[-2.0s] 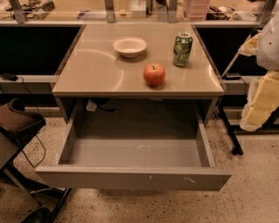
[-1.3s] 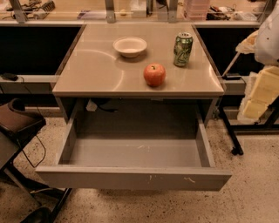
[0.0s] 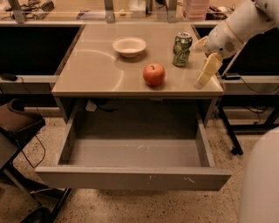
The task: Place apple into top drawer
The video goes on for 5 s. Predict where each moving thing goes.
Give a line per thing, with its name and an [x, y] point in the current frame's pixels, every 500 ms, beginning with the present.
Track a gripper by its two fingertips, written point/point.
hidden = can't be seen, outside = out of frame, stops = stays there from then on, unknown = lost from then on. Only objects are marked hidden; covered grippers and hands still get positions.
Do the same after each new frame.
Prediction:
red apple: [154, 74] [154, 74] [154, 74] [154, 74] [154, 74] [154, 74] [154, 74] [154, 75] [154, 75] [166, 65] [174, 51]
robot gripper with yellow fingers: [197, 87]/[191, 48] [193, 85]/[186, 50] [185, 84]/[180, 51] [176, 85]/[171, 53] [166, 89]/[160, 58] [161, 90]/[155, 61] [158, 88]/[154, 63] [157, 86]/[155, 64] [155, 85]/[155, 66] [165, 78]/[167, 55] [170, 68]/[177, 38]

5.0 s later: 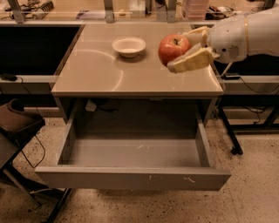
red apple: [174, 51] [181, 67] [172, 81] [160, 100] [151, 114] [150, 119] [147, 123] [146, 129] [146, 141] stops
robot gripper with yellow fingers: [170, 68]/[177, 38] [177, 83]/[185, 54] [167, 97]/[175, 70] [155, 114]/[163, 90] [145, 126]/[155, 105] [145, 130]/[153, 109] [143, 135]/[150, 113] [142, 141]/[148, 119] [143, 153]/[149, 132] stops

